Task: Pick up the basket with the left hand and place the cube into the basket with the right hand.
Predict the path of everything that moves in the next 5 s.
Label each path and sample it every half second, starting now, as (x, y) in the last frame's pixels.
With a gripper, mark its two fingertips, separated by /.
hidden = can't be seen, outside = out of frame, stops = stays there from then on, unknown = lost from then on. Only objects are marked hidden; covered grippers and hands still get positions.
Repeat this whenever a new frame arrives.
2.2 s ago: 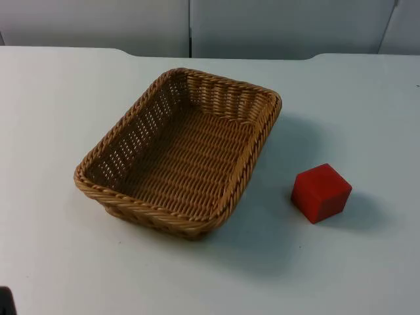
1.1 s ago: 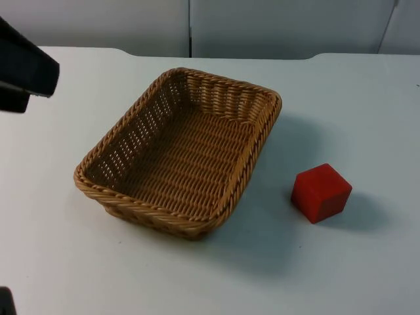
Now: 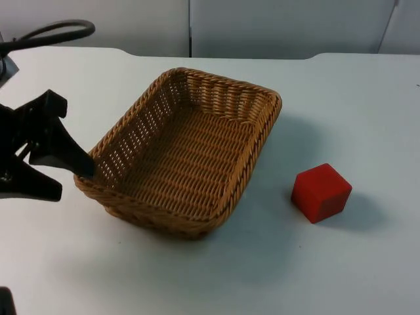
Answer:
brown wicker basket: (180, 152) (180, 152) (185, 141) (189, 131) (193, 121) (197, 116) (191, 108) (187, 101) stops
left gripper: (92, 170)/(60, 192) (115, 171)/(74, 194) (106, 157)/(76, 173) (98, 144)/(78, 151) (94, 132)/(80, 135) (95, 128)/(81, 131) (86, 121)/(73, 125) (80, 117)/(67, 121) stops

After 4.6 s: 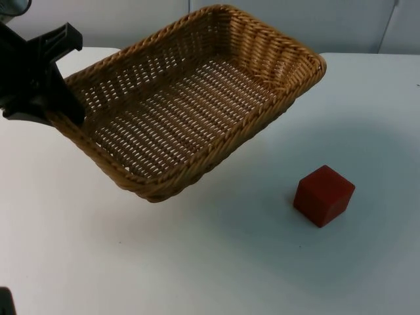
right gripper: outside outside outside outside (389, 215)/(403, 194) (369, 199)/(383, 179) (324, 190)/(340, 171) (334, 201)/(350, 182) (336, 219)/(353, 197) (328, 233)/(344, 206) (314, 221)/(331, 193)

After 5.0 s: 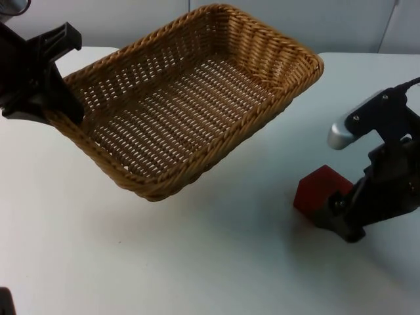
brown wicker basket: (186, 100) (185, 100) (183, 98) (177, 94) (172, 91) (170, 91) (169, 90) (170, 88) (177, 80) (183, 72) (190, 74)
red cube: (324, 196) (331, 169) (350, 92) (308, 12) (205, 56) (194, 108) (188, 110) (189, 107) (197, 95) (205, 83) (212, 81)
left gripper: (80, 117)/(66, 121) (79, 117)/(66, 121) (78, 115)/(65, 120) (75, 111)/(62, 117) (73, 108)/(59, 114) (71, 107)/(58, 113) (70, 106)/(57, 112) (72, 105)/(59, 112) (83, 104)/(70, 112) (94, 102)/(81, 113) (104, 107)/(92, 120)
right gripper: (314, 221)/(331, 193) (326, 189)/(340, 163) (333, 169)/(345, 146) outside (201, 45)/(218, 25) (182, 62)/(211, 45) outside outside outside outside outside

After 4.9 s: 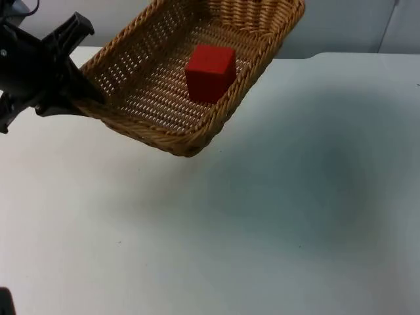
brown wicker basket: (188, 66) (194, 106) (198, 133) (198, 140) (198, 142) (220, 123) (245, 102) (240, 104) stops
red cube: (211, 73) (218, 112) (222, 138) (222, 146) (220, 150) (237, 142) (251, 123) (238, 104) stops
left gripper: (103, 101)/(91, 114) (110, 129)/(100, 146) (115, 154)/(109, 174) (125, 161)/(106, 188) (137, 163)/(100, 198) (154, 121)/(107, 163) outside outside (109, 6)/(102, 16) outside outside

